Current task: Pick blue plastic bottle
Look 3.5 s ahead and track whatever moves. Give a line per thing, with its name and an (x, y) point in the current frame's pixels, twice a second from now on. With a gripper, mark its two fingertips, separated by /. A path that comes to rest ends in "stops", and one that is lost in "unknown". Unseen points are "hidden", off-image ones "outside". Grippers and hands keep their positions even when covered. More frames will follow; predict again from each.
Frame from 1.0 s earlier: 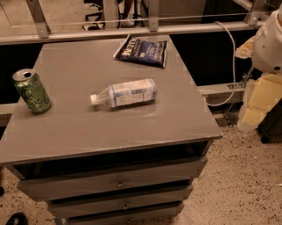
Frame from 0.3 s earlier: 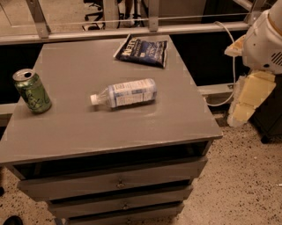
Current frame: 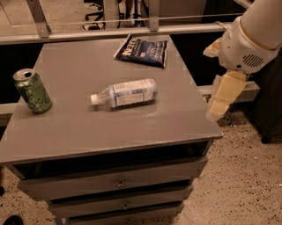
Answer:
clear plastic bottle with blue label: (126, 94) (126, 94) (126, 94) (126, 94) (126, 94) (127, 93) (127, 86) (128, 76)
robot gripper: (212, 118)/(205, 53) (180, 114)/(173, 54) (155, 114)/(148, 54) (144, 113)/(136, 62) (133, 112)/(124, 70) (128, 104)/(122, 80) (127, 95)/(122, 75) (128, 84)/(123, 64)

